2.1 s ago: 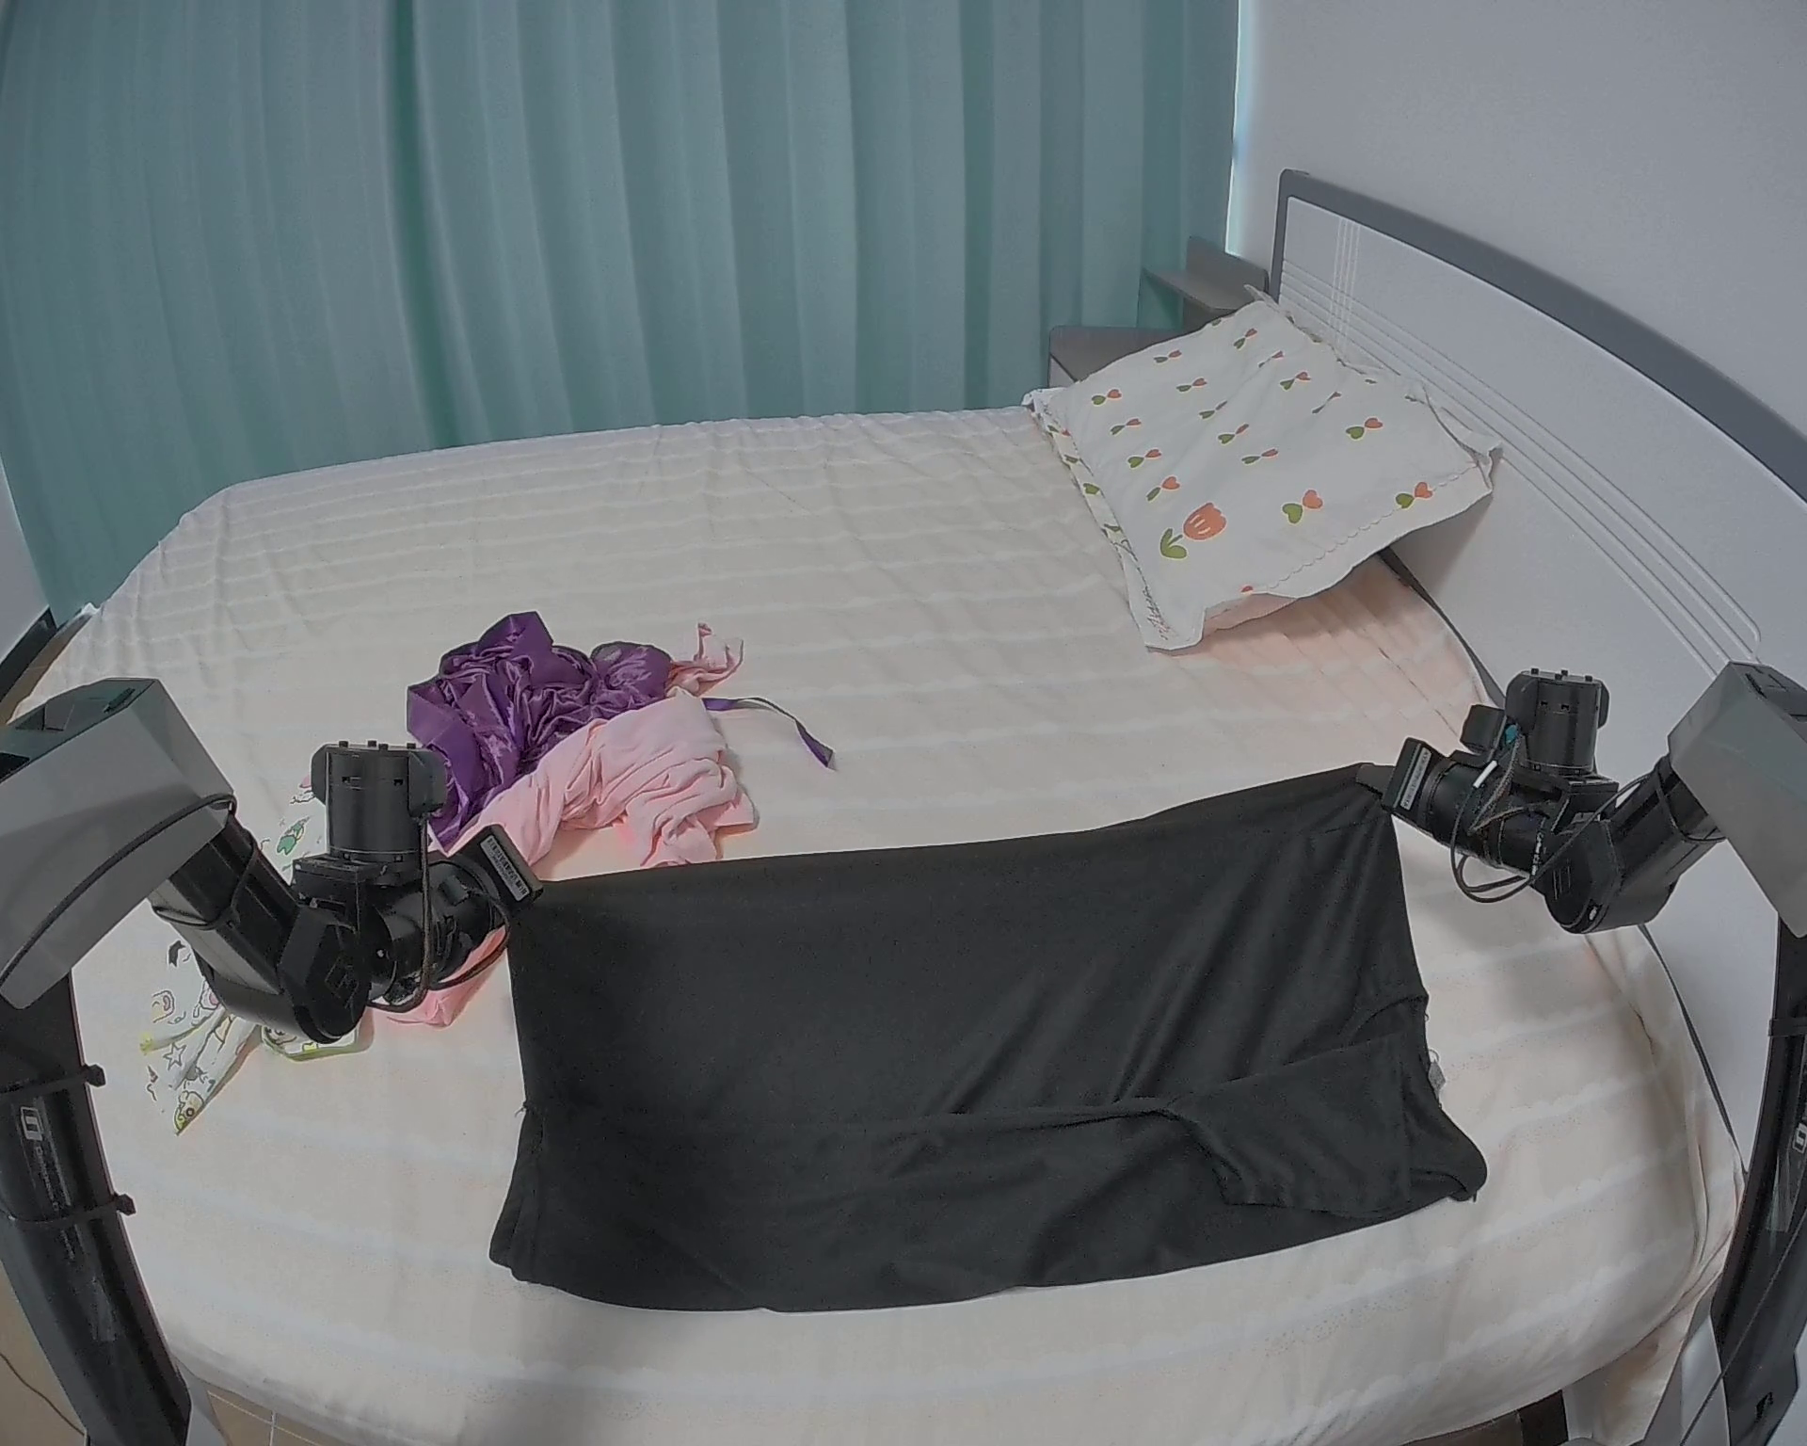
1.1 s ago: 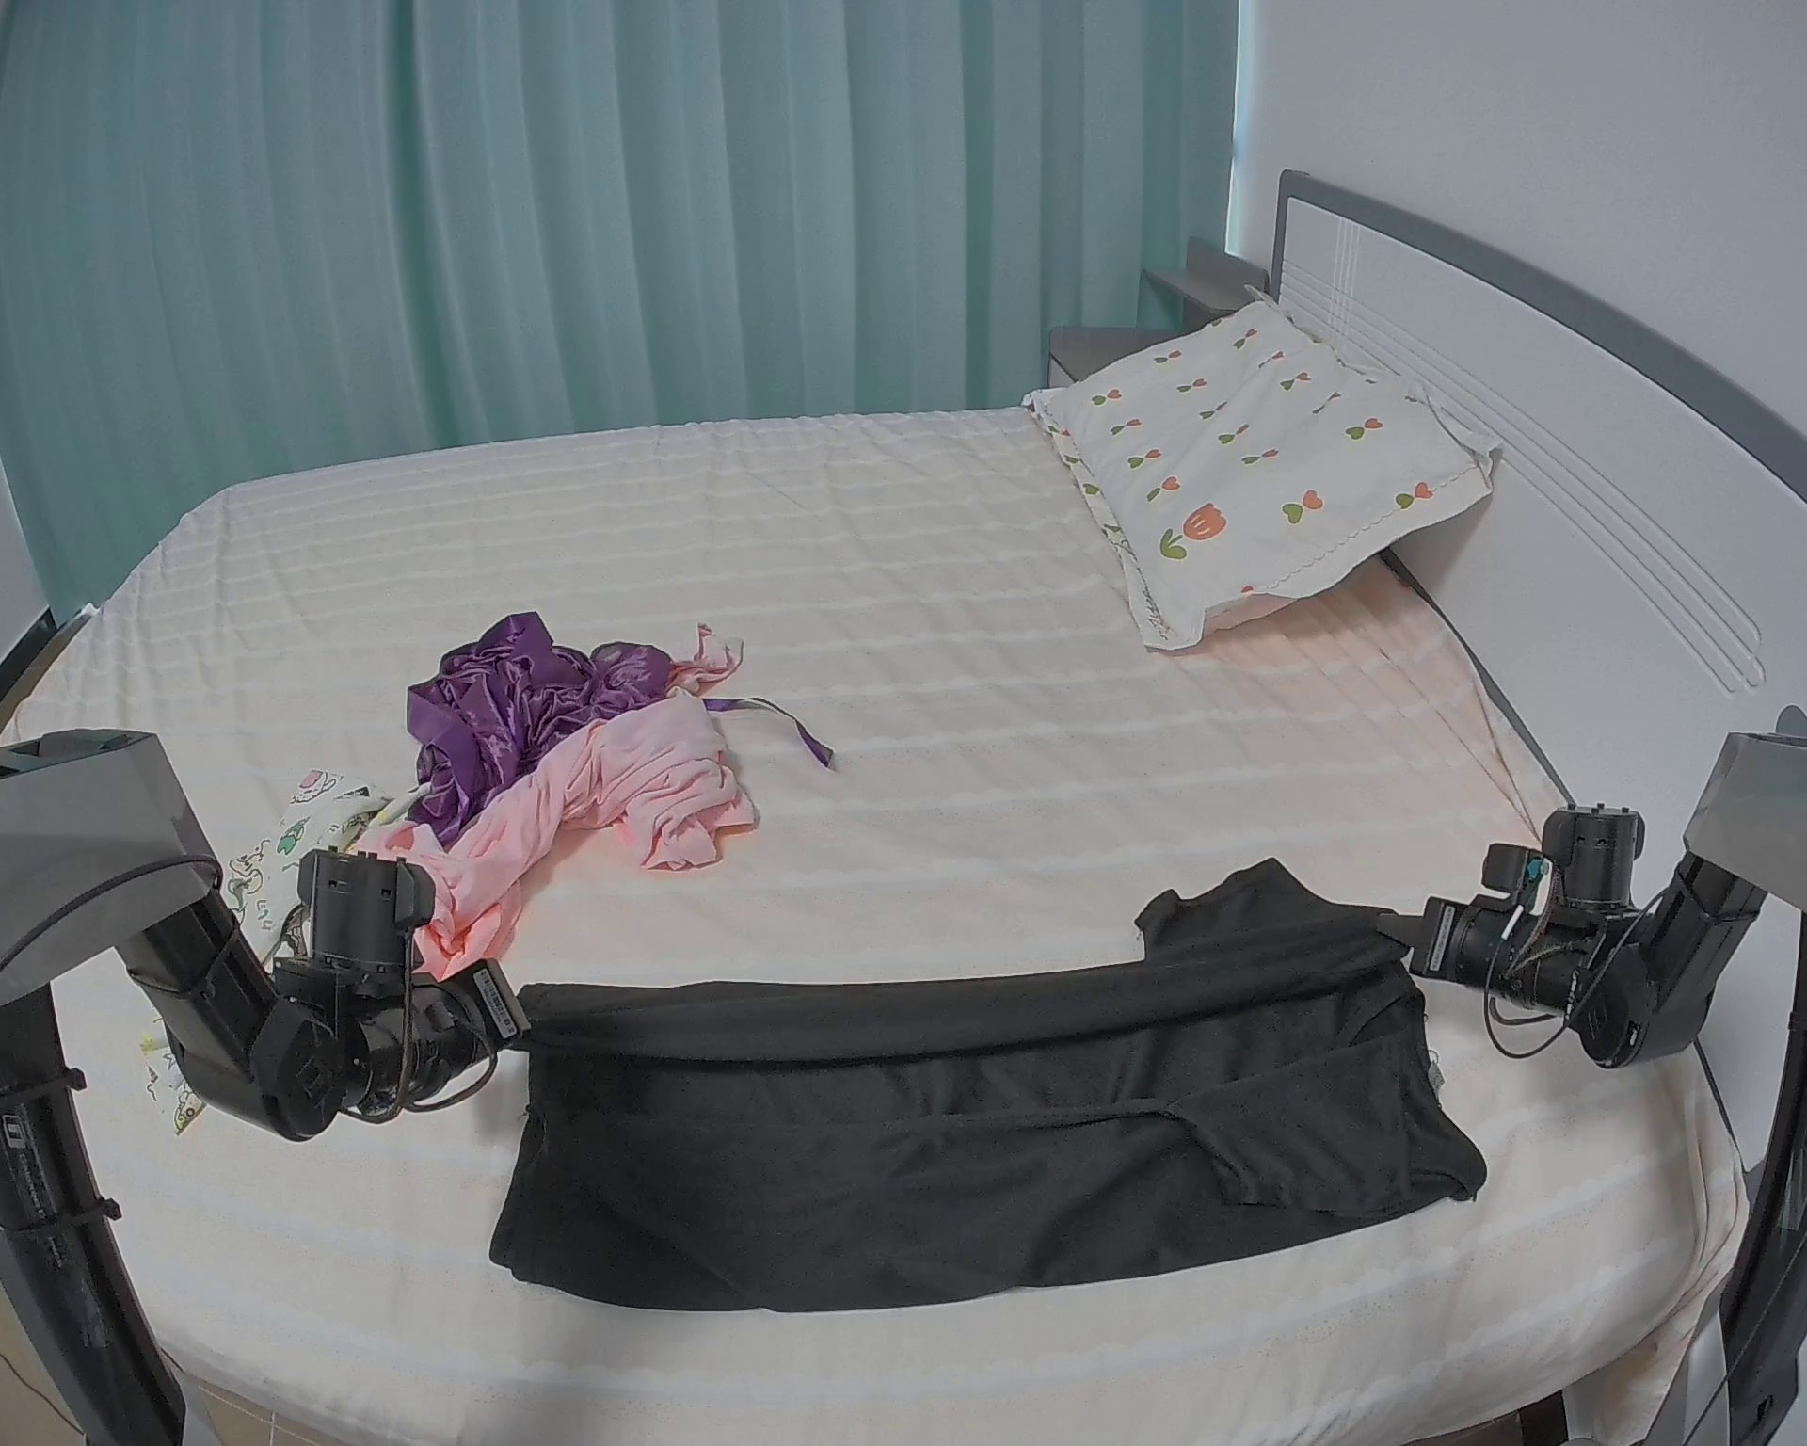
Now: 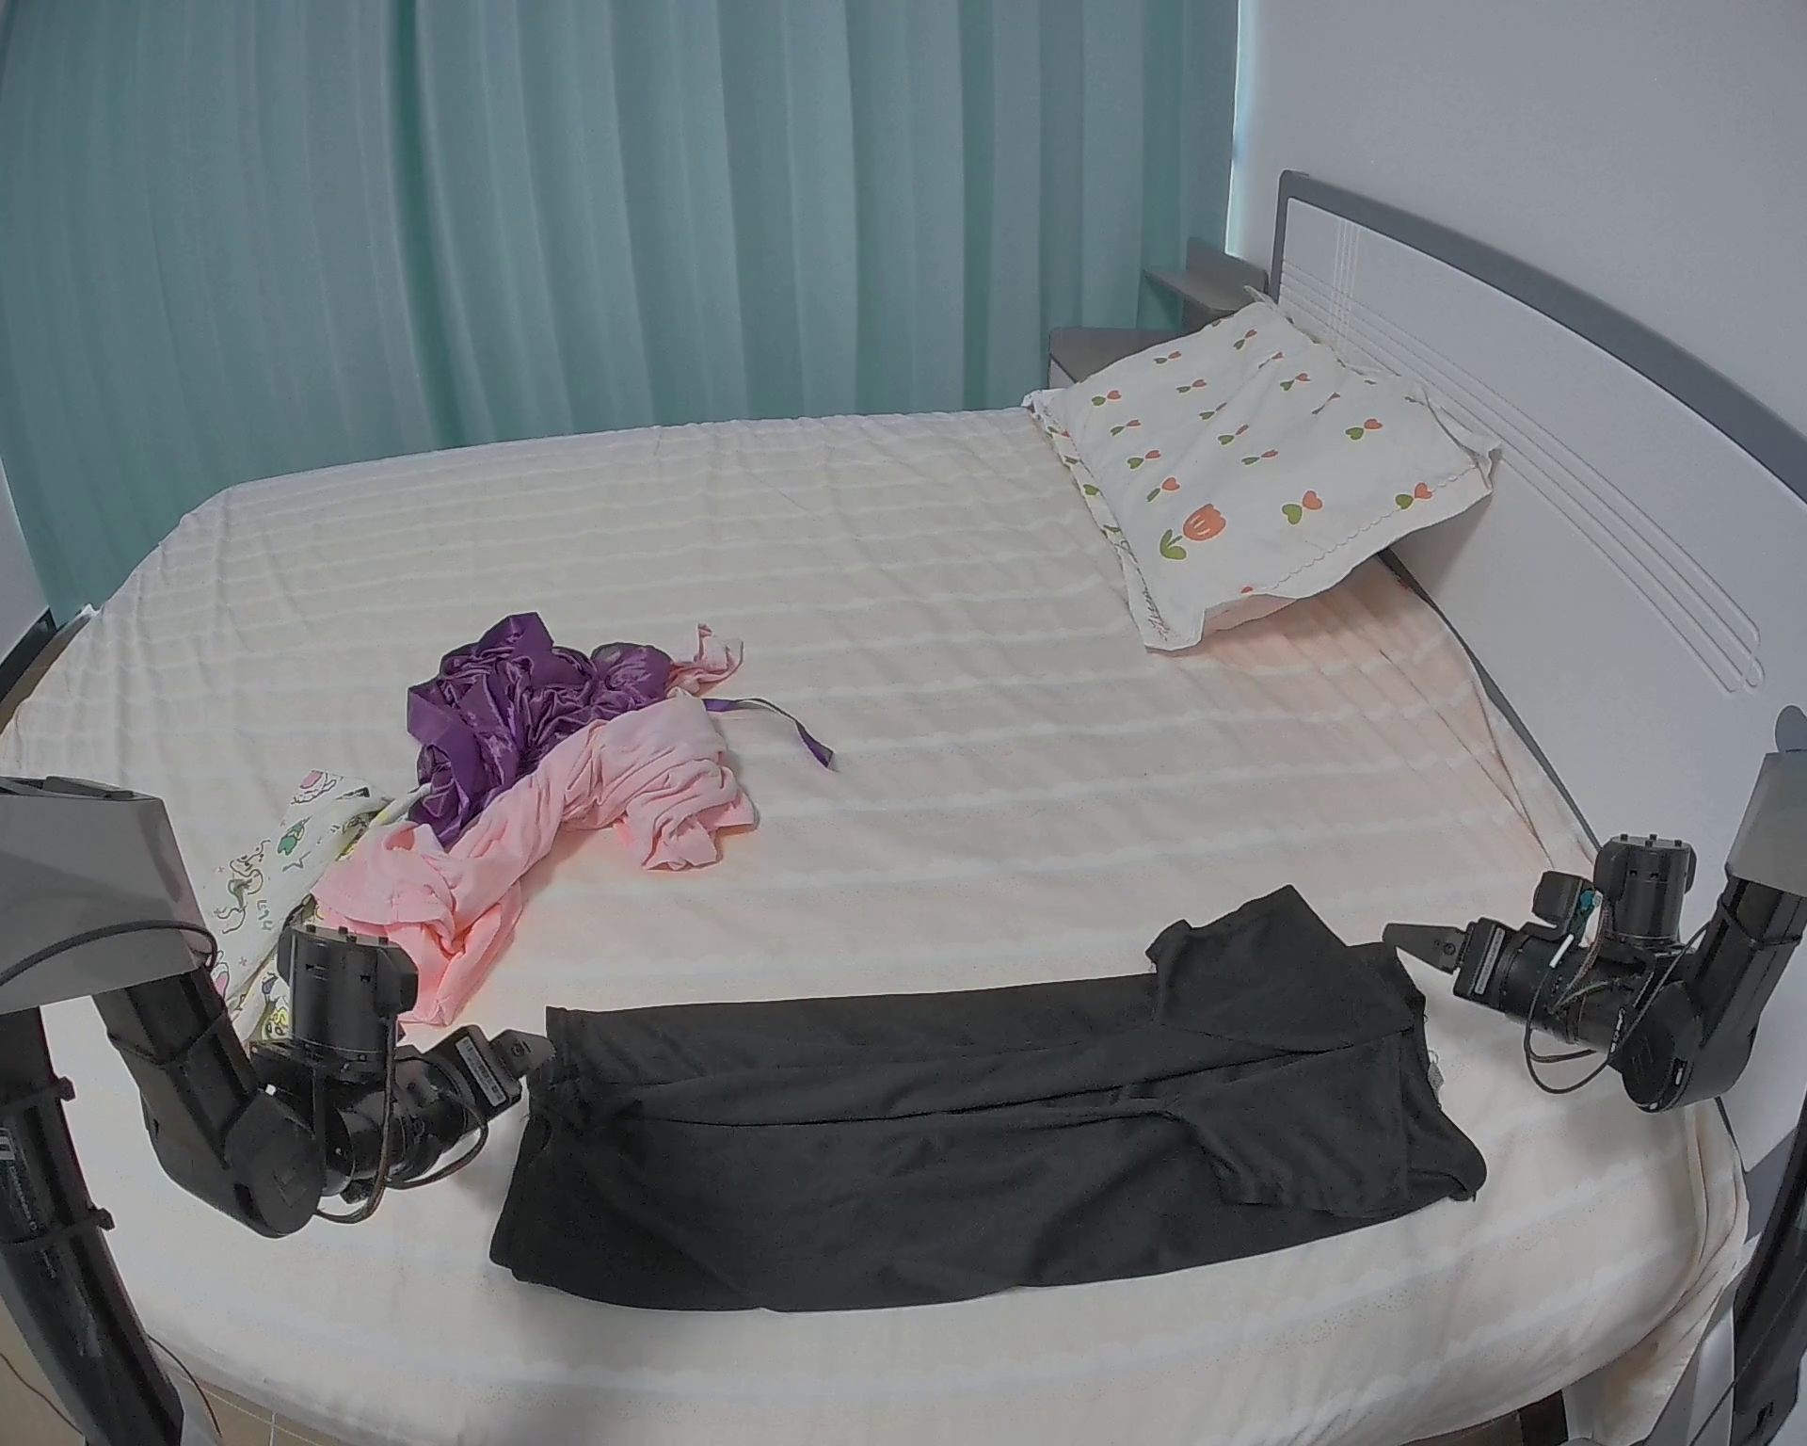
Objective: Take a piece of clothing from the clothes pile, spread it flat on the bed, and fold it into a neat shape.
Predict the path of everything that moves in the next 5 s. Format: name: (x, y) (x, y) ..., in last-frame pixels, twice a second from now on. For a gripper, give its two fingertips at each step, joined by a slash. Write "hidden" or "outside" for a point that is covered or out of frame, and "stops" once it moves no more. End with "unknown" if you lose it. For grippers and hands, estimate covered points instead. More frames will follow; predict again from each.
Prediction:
black T-shirt: (994, 1118) (994, 1118) (997, 1076) (997, 1052) (997, 1028) (997, 1028) (997, 1028) (997, 1028) (997, 1028) (999, 1038) (999, 1044)
robot's left gripper: (451, 1115)/(548, 1052) (467, 1111)/(537, 1011) (495, 1176)/(568, 1075) (501, 1207)/(575, 1108) (521, 1181)/(586, 1076) (532, 1187)/(598, 1085) (556, 1144)/(560, 1138) (556, 1145)/(560, 1139) (555, 1146)/(559, 1141) (540, 1149)/(544, 1143) (519, 1147)/(523, 1141)
robot's right gripper: (1390, 931)/(1459, 959) (1392, 911)/(1455, 971) (1431, 991)/(1471, 1088) (1427, 1027)/(1471, 1126) (1402, 1021)/(1444, 1118) (1394, 1045)/(1438, 1139) (1357, 1049)/(1409, 1142) (1323, 1019)/(1376, 1111) (1344, 1073)/(1348, 1080) (1355, 1108)/(1359, 1114) (1376, 1119)/(1380, 1124)

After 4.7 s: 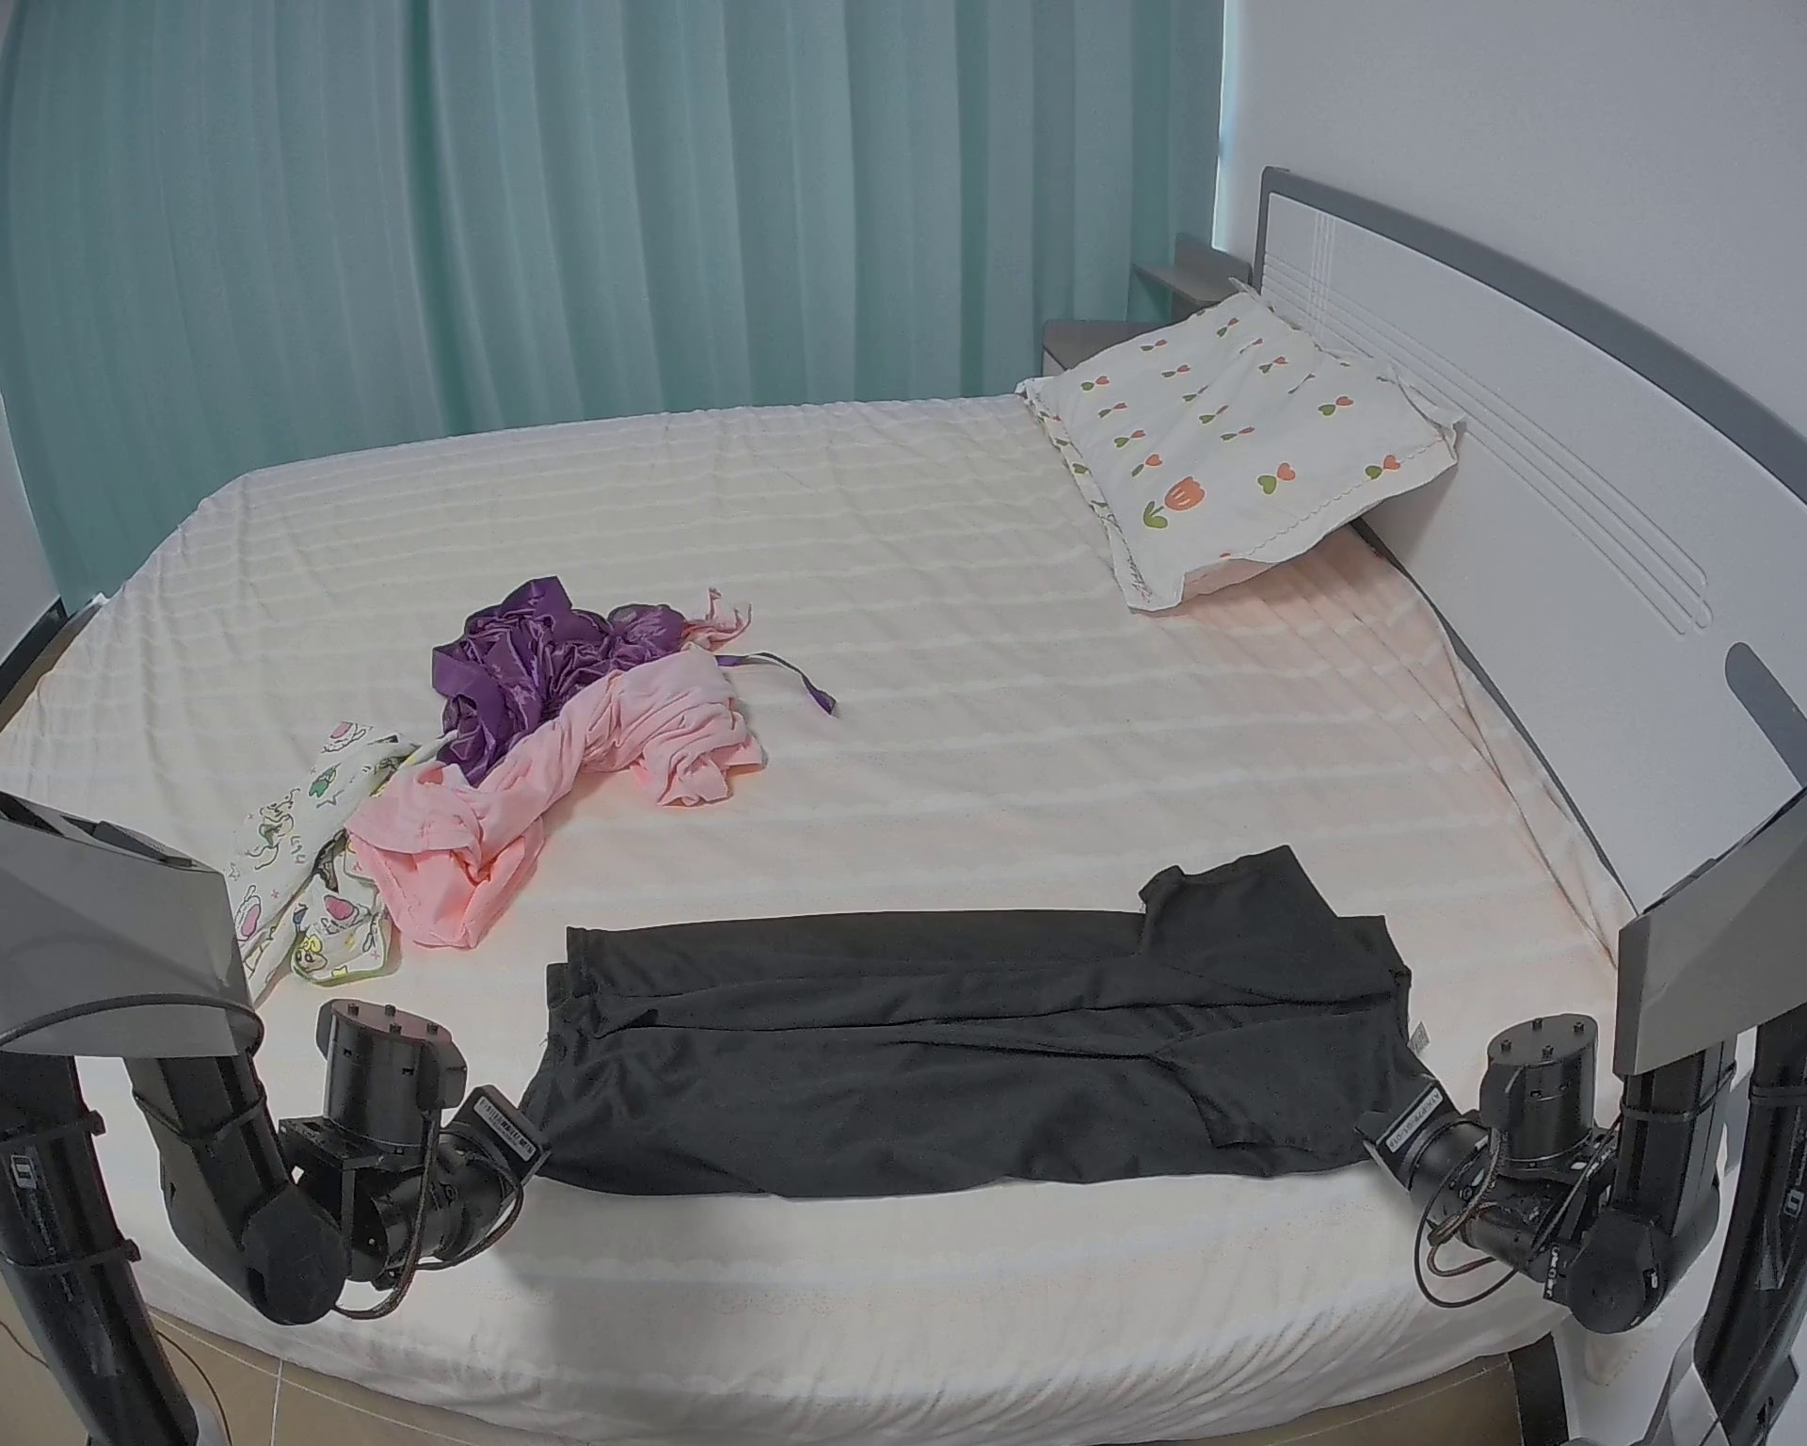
black T-shirt: (999, 1042) (999, 1045) (997, 1059) (997, 1089) (997, 1119) stops
robot's left gripper: (532, 1155)/(537, 1149) (515, 1145)/(520, 1139) (495, 1163)/(500, 1158) (490, 1203)/(495, 1199) (481, 1253)/(487, 1249) (439, 1275)/(546, 1216) (439, 1156)/(527, 1070) (516, 1023)/(598, 934) (547, 1021)/(606, 959) (555, 1004)/(559, 1000) (519, 983)/(523, 978)
robot's right gripper: (1364, 1119)/(1368, 1125) (1380, 1112)/(1385, 1118) (1391, 1133)/(1396, 1139) (1391, 1176)/(1396, 1181) (1396, 1205)/(1402, 1209) (1356, 1163)/(1441, 1222) (1441, 1062)/(1512, 1131) (1411, 952)/(1487, 1019) (1389, 968)/(1464, 1035) (1384, 984)/(1459, 1050) (1385, 984)/(1460, 1049)

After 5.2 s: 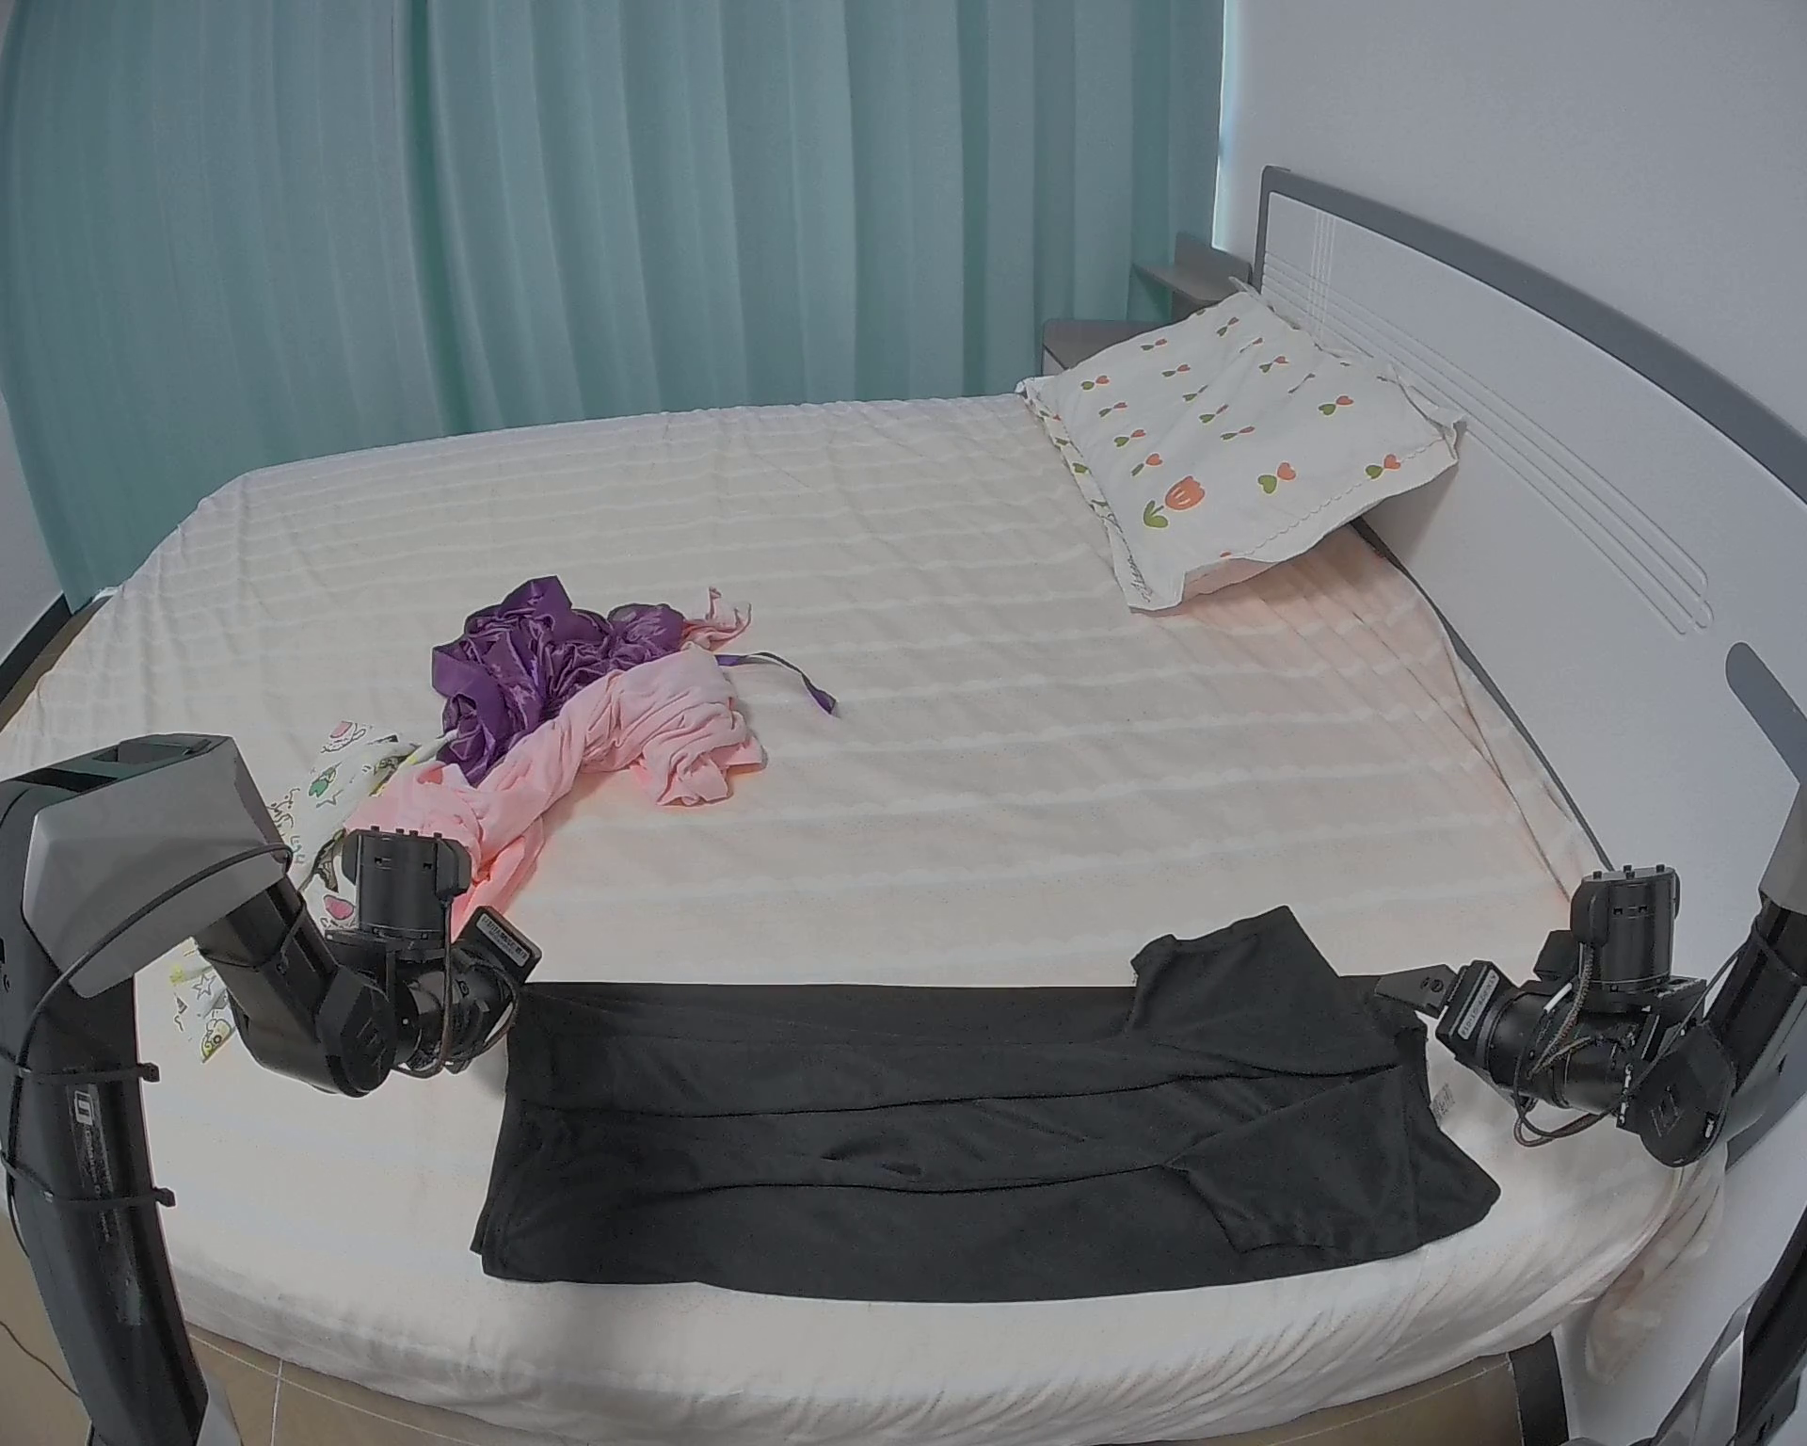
robot's left gripper: (514, 979)/(518, 974) (493, 1014)/(538, 949) (496, 1033)/(563, 936) (518, 1050)/(604, 981) (530, 1038)/(614, 975) (529, 1024)/(611, 968) (568, 1027)/(577, 1021) (540, 1009)/(544, 1006) (528, 974)/(532, 970) stops
robot's right gripper: (1384, 984)/(1459, 1050) (1385, 980)/(1458, 1049) (1381, 978)/(1451, 1052) (1364, 990)/(1436, 1063) (1352, 998)/(1426, 1069) (1348, 1004)/(1422, 1074) (1347, 1006)/(1421, 1077) (1348, 1005)/(1421, 1078) (1327, 981)/(1393, 1066) (1290, 985)/(1356, 1075) (1292, 995)/(1331, 1049)

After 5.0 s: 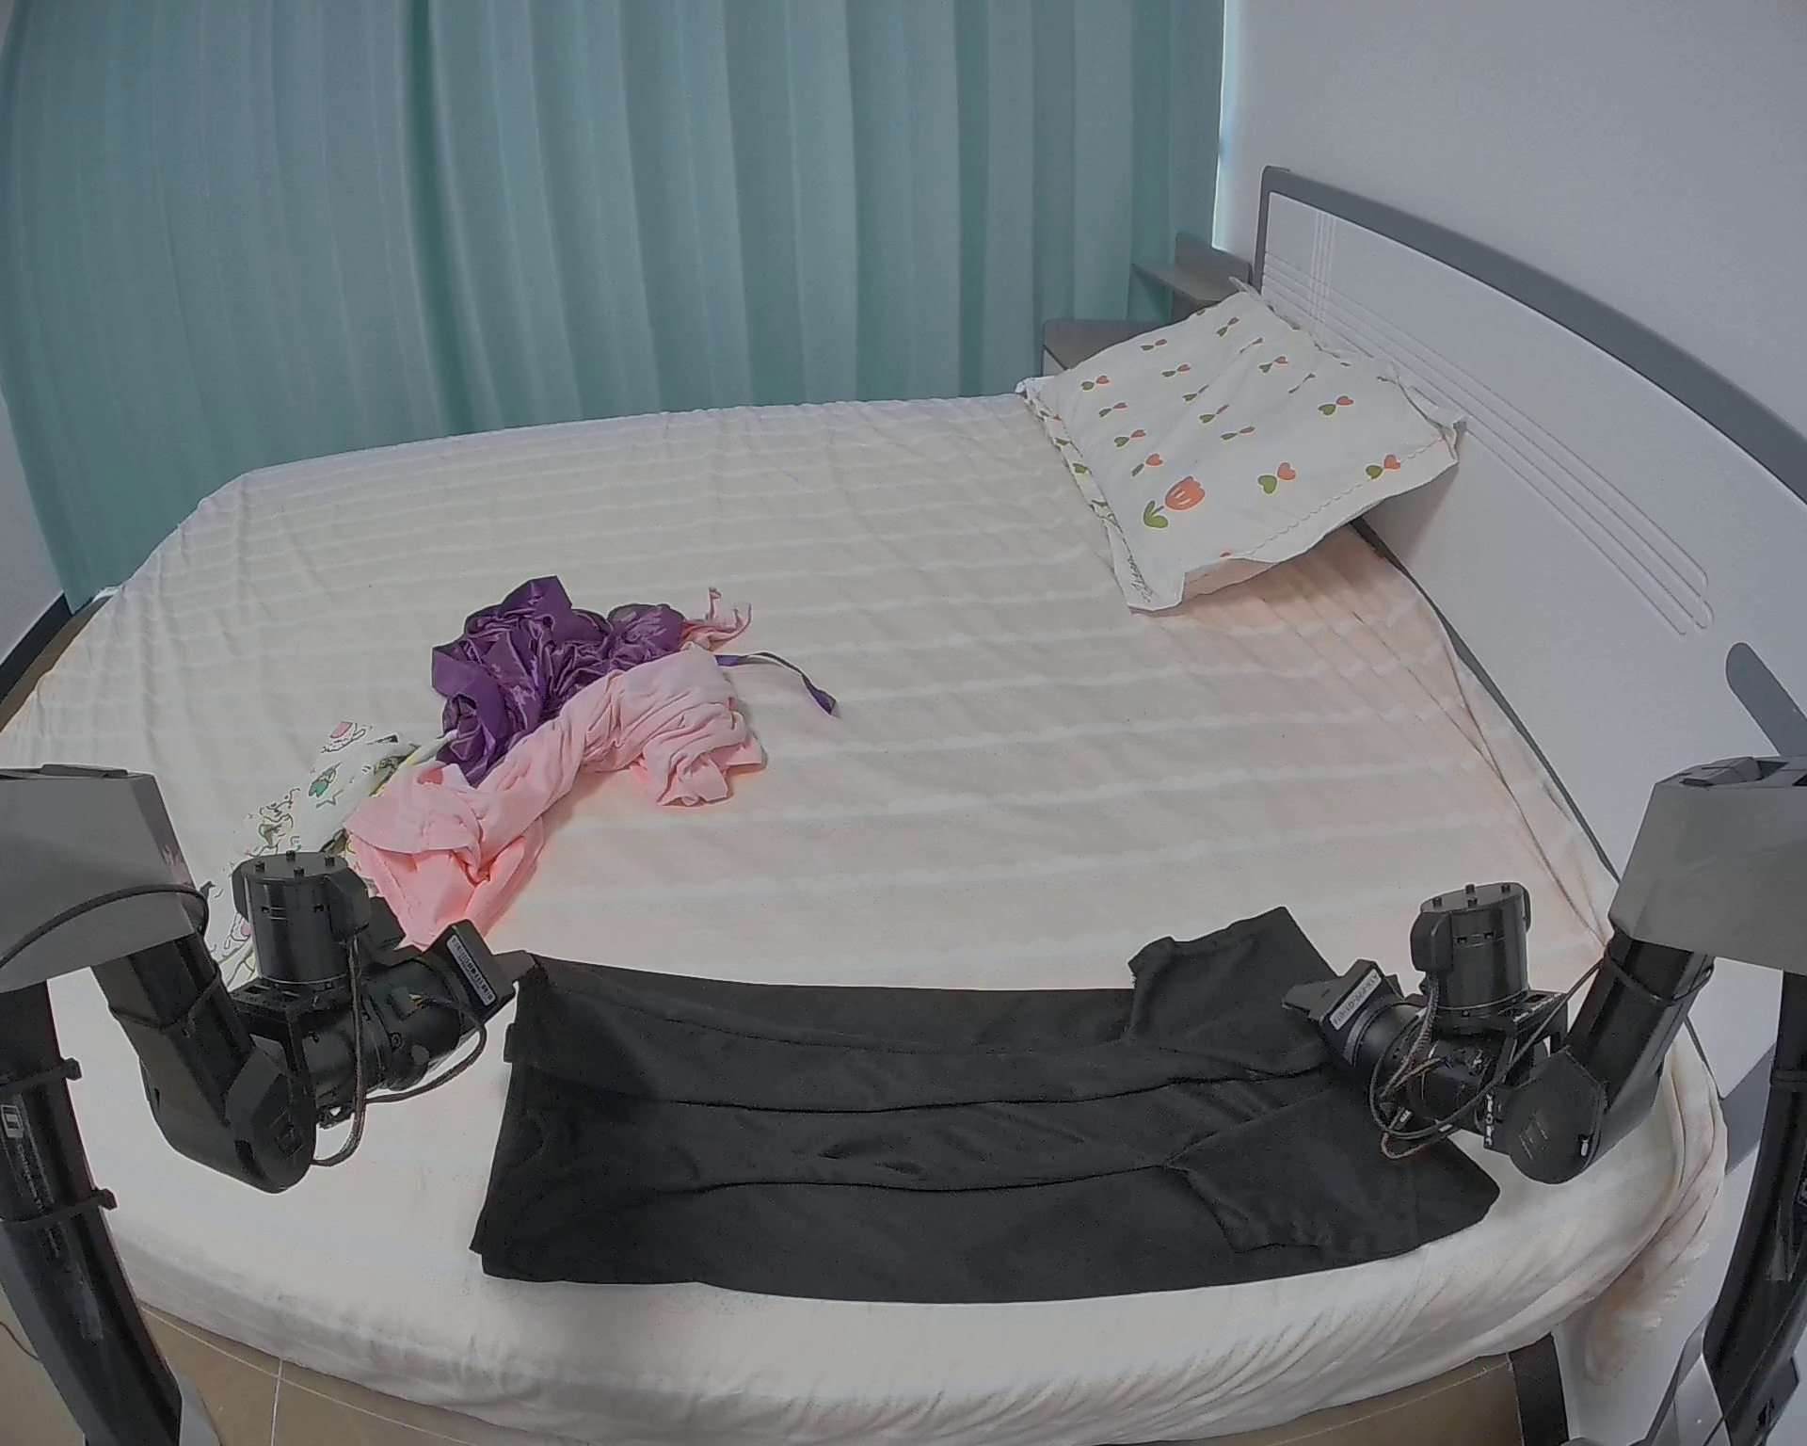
black T-shirt: (980, 1127) (978, 1121) (967, 1093) (967, 1097) (976, 1123) (974, 1116) (971, 1110) (968, 1104) (961, 1097) (971, 1121) (981, 1138)
robot's left gripper: (525, 964)/(529, 960) (519, 960)/(523, 956) (498, 933)/(501, 929) (480, 889)/(483, 885) (497, 967)/(501, 964) (491, 982)/(496, 978) (484, 916)/(486, 911) (484, 877)/(487, 872) (468, 852)/(471, 846) (489, 910)/(492, 906) (487, 995)/(492, 992)
robot's right gripper: (1292, 995)/(1331, 1049) (1332, 988)/(1335, 993) (1370, 859)/(1372, 866) (1373, 920)/(1376, 925) (1371, 988)/(1374, 993) (1377, 978)/(1380, 983) (1396, 954)/(1399, 959) (1406, 959)/(1408, 963) (1395, 953)/(1397, 958) (1389, 984)/(1392, 989) (1386, 1044)/(1390, 1047)

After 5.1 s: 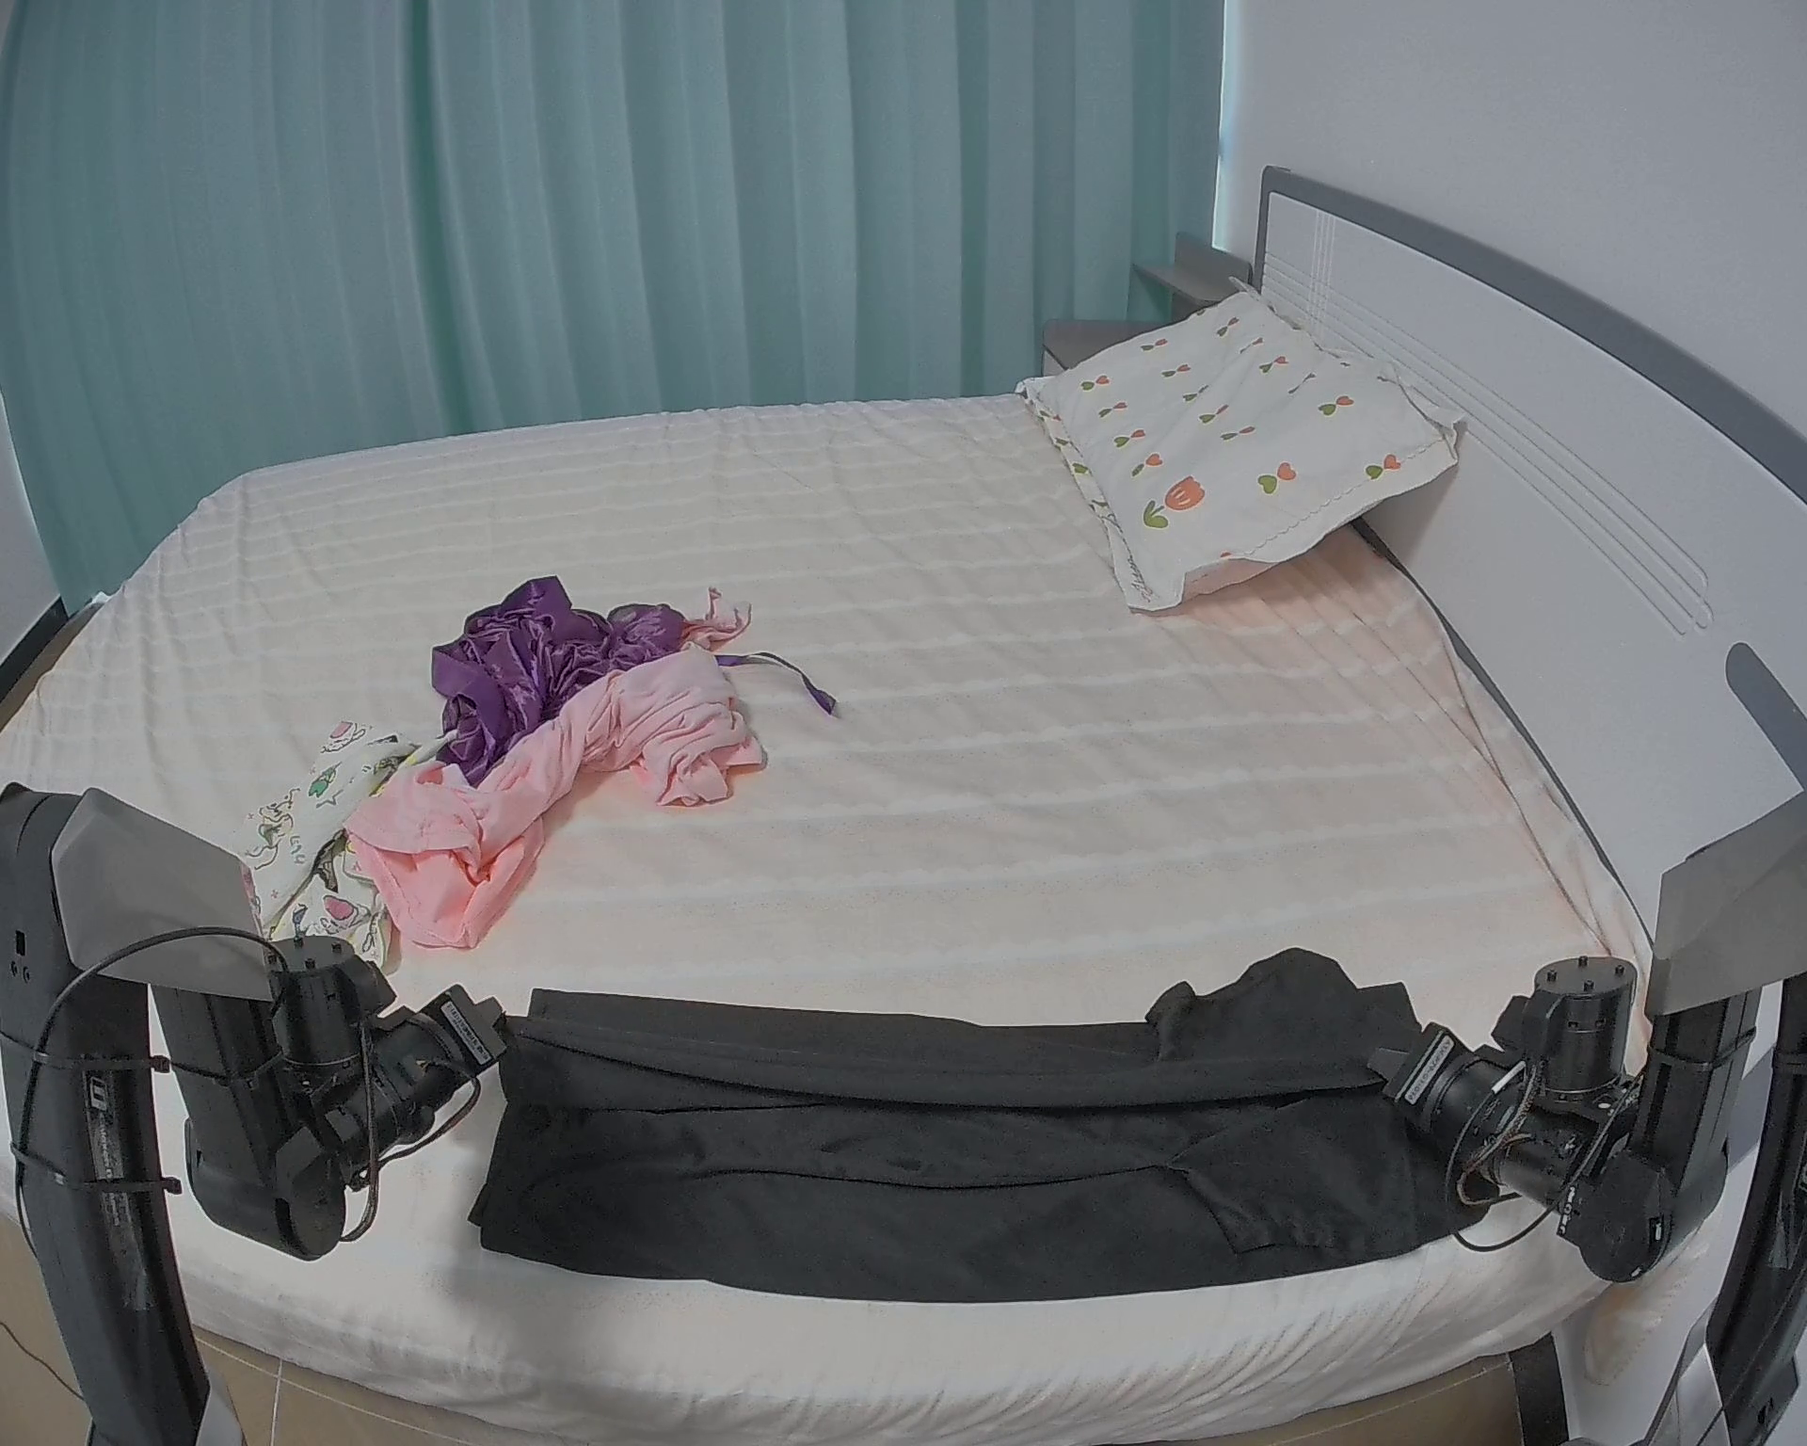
robot's left gripper: (491, 1008)/(495, 1005) (502, 1048)/(520, 1038) (457, 1059)/(532, 1000) (466, 1028)/(523, 950) (469, 1022)/(525, 944) (470, 1023)/(525, 944) (469, 1022)/(525, 943) (473, 1003)/(539, 929) (500, 990)/(574, 922) (535, 996)/(561, 976) (526, 985)/(530, 981)
robot's right gripper: (1381, 1054)/(1385, 1058) (1352, 1077)/(1384, 1100) (1378, 978)/(1446, 1044) (1328, 970)/(1396, 1021) (1339, 1008)/(1372, 1031) (1390, 1075)/(1394, 1078) (1365, 1068)/(1427, 1109) (1372, 1030)/(1435, 1086) stops

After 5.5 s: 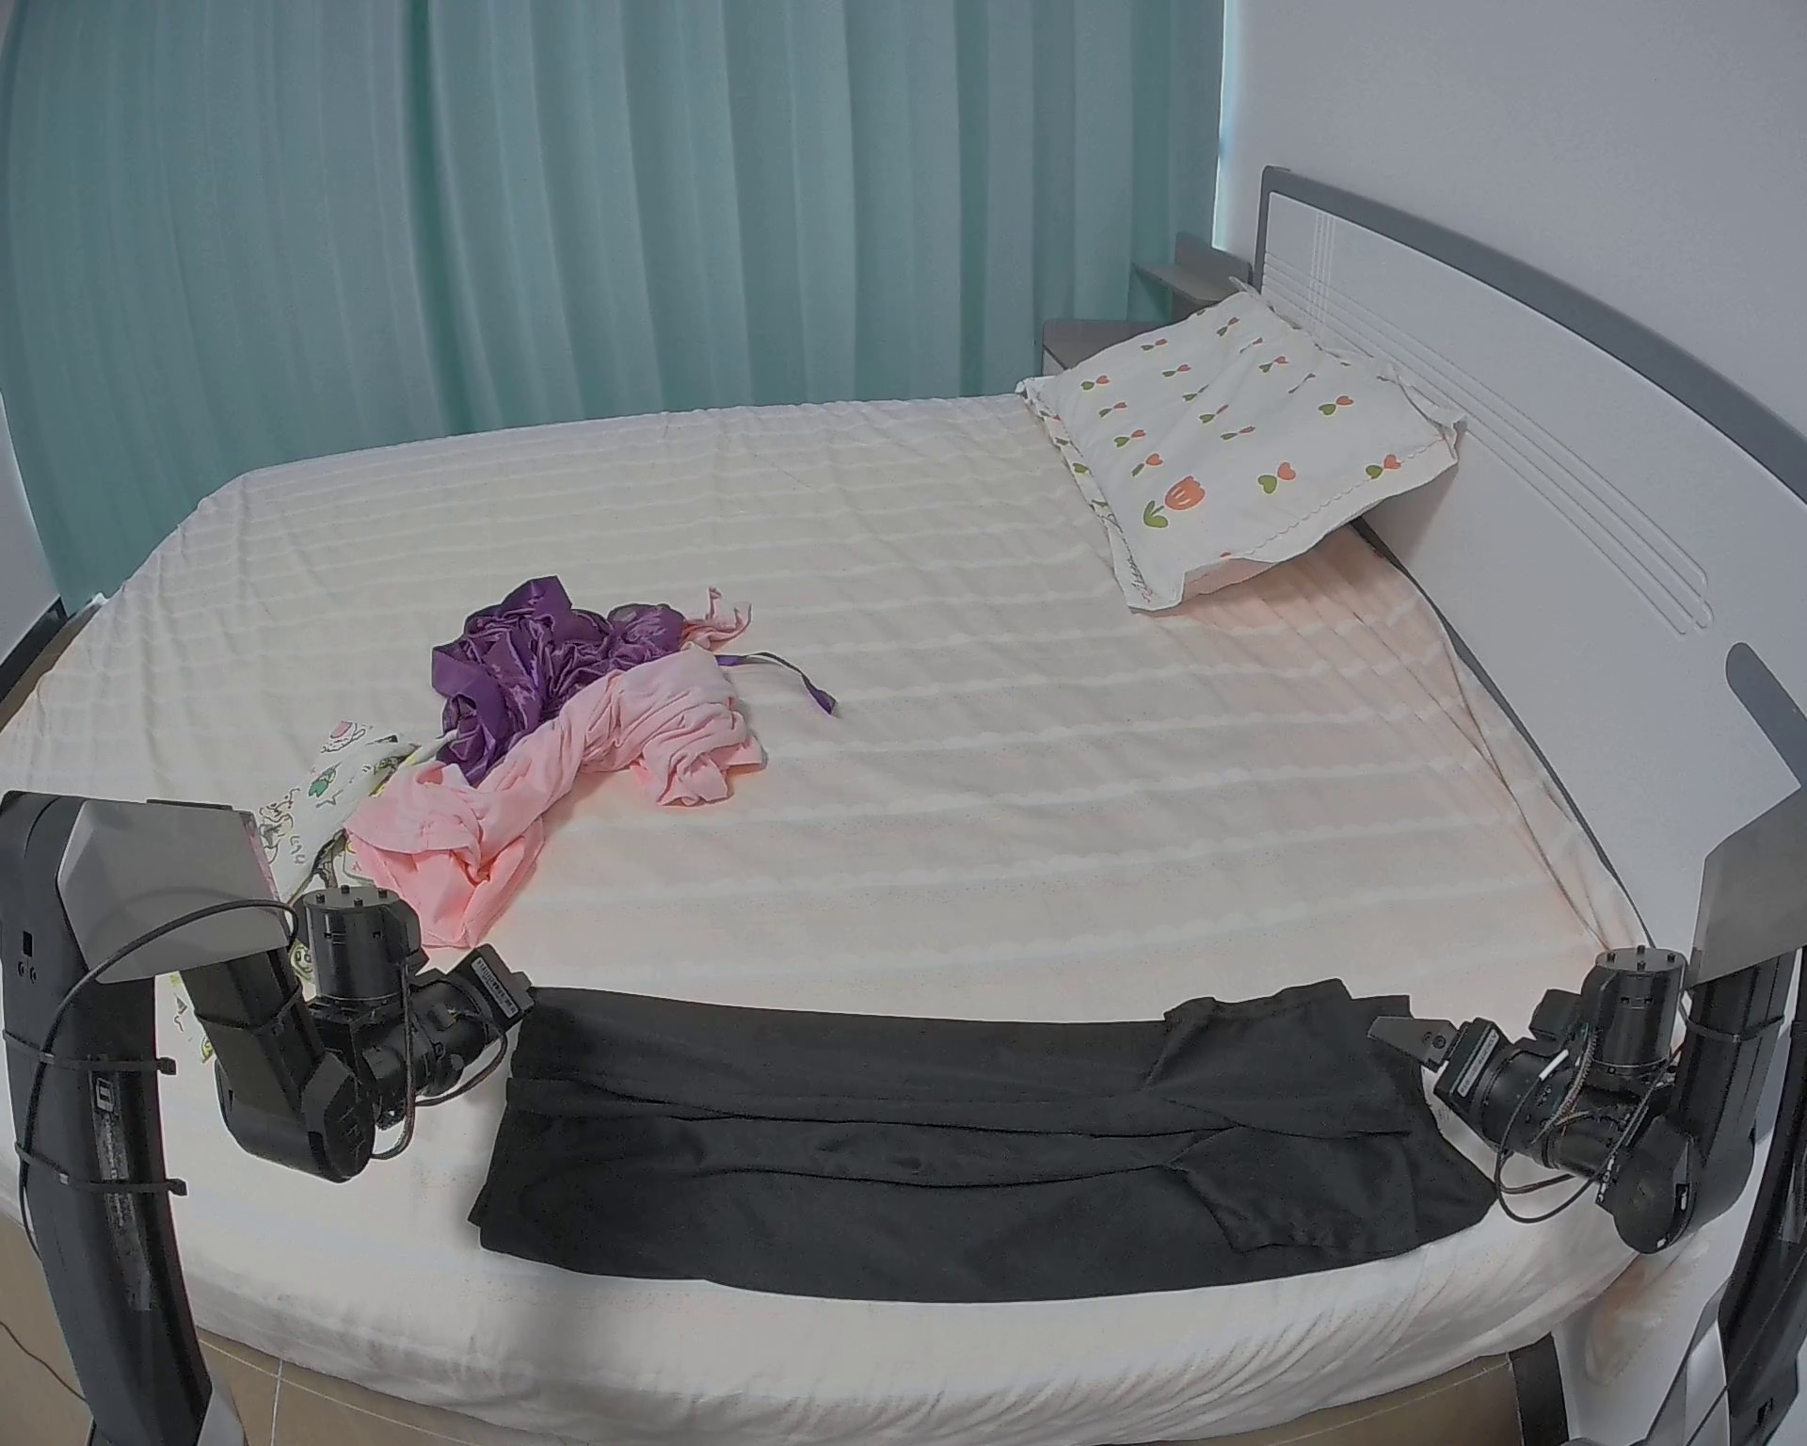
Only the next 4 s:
black T-shirt: (985, 1144) (985, 1144) (985, 1138) (985, 1110) (985, 1087) (985, 1087) (985, 1087) (947, 1090) (856, 1092)
robot's left gripper: (518, 985)/(525, 980) (468, 1010)/(542, 943) (452, 1113)/(532, 1046) (468, 1082)/(551, 1018) (502, 1016)/(601, 983) (538, 1024)/(635, 1000) (587, 1024)/(594, 1022) (527, 1003)/(534, 1001) (420, 975)/(426, 972)
robot's right gripper: (1378, 1025)/(1439, 1085) (1424, 980)/(1475, 1051) (1423, 990)/(1475, 1060) (1418, 997)/(1471, 1067) stops

